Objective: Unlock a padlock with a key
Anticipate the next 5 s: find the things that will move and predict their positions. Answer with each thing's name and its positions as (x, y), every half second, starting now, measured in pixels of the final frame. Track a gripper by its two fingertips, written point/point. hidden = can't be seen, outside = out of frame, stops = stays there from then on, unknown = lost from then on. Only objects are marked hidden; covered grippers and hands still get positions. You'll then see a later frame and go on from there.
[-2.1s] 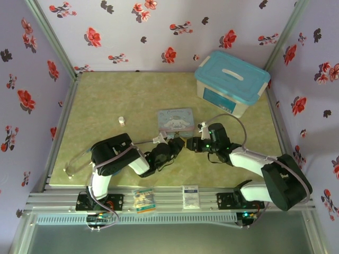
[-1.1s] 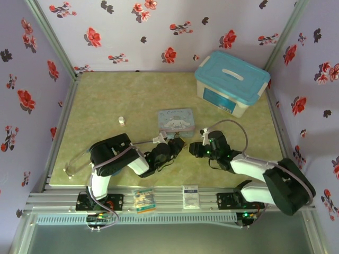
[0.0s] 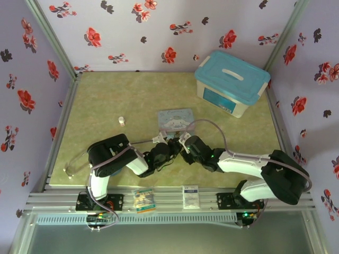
robot's left gripper: (184, 140)/(185, 139) (184, 140)/(185, 139) (183, 141)/(184, 140) (179, 143)/(181, 141) (177, 141)/(180, 138) (185, 137)/(188, 136) (188, 138)/(192, 136) (189, 139)/(190, 139) (190, 139)/(191, 138) (186, 136)/(193, 135) (187, 142)/(195, 143)
robot's right gripper: (183, 152)/(187, 148) (185, 149)/(186, 147) (183, 149)/(184, 149) (184, 150)/(185, 150) (184, 148)/(184, 148) (185, 148)/(186, 148) (186, 151)/(187, 151) (185, 152)/(188, 152) (198, 146)/(203, 147) (205, 144)/(211, 146) (205, 143)/(211, 144)

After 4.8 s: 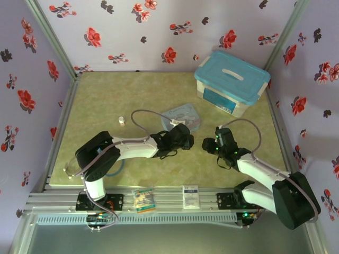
robot's left gripper: (186, 138)/(192, 138) (186, 141)/(193, 142) (180, 136)/(191, 137) (158, 129)/(175, 127) (158, 129)/(175, 128) (157, 130)/(174, 128) (156, 131)/(173, 129) (155, 133)/(171, 130) (154, 123)/(170, 121) (161, 120)/(169, 120) (161, 120)/(169, 119)
robot's right gripper: (205, 143)/(211, 145) (204, 142)/(210, 144) (197, 144)/(207, 147) (183, 143)/(194, 145) (185, 143)/(195, 144) (188, 144)/(198, 146) (187, 144)/(197, 145) (191, 145)/(196, 145) (190, 143)/(194, 144) (187, 139)/(192, 141) (183, 134)/(187, 136)

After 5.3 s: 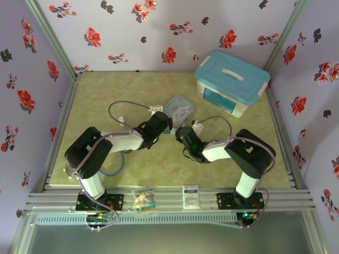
light blue cartoon tin box: (178, 114) (177, 114) (177, 114) (178, 115) (179, 115) (183, 114) (182, 115) (182, 115) (181, 116) (171, 119) (164, 120)
brass padlock: (183, 128) (188, 124) (191, 122) (192, 122) (193, 121) (197, 119) (193, 124) (193, 124) (196, 122) (197, 128) (203, 139)
robot's left gripper: (160, 119)/(169, 119) (160, 119)/(168, 119) (158, 119)/(166, 118) (157, 119)/(165, 119) (157, 119)/(165, 119) (152, 124)/(161, 124) (162, 110)/(176, 109) (171, 116)/(182, 117) (171, 116)/(180, 117) (159, 115)/(170, 115) (144, 109)/(159, 109)
robot's right gripper: (180, 130)/(183, 132) (187, 126)/(190, 128) (190, 128)/(193, 130) (190, 125)/(193, 128) (192, 126)/(195, 128) (194, 122)/(197, 125) (188, 126)/(191, 128) (190, 129)/(193, 131) (195, 124)/(197, 126) (193, 130)/(196, 132) (201, 144)/(205, 145)

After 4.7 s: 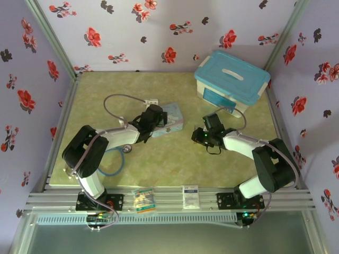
light blue cartoon tin box: (165, 120) (164, 120) (164, 120) (164, 120) (163, 119) (163, 118) (163, 117) (162, 111) stops
brass padlock: (197, 134) (207, 142) (209, 141) (204, 142) (204, 142) (206, 141) stops
robot's left gripper: (151, 113)/(163, 113) (140, 105)/(156, 104) (137, 113)/(152, 112) (147, 119)/(160, 118) (147, 120)/(161, 120) (145, 131)/(161, 131) (143, 131)/(159, 131) (140, 119)/(157, 119) (91, 114)/(112, 110) (82, 130)/(102, 124) (88, 126)/(106, 122)
robot's right gripper: (194, 138)/(198, 139) (206, 147)/(210, 147) (207, 146)/(212, 146) (200, 145)/(204, 147) (206, 146)/(210, 147) (208, 146)/(214, 145) (207, 144)/(218, 143) (214, 122)/(232, 126) (229, 126)/(248, 131) (231, 122)/(250, 127) (232, 117)/(250, 121)

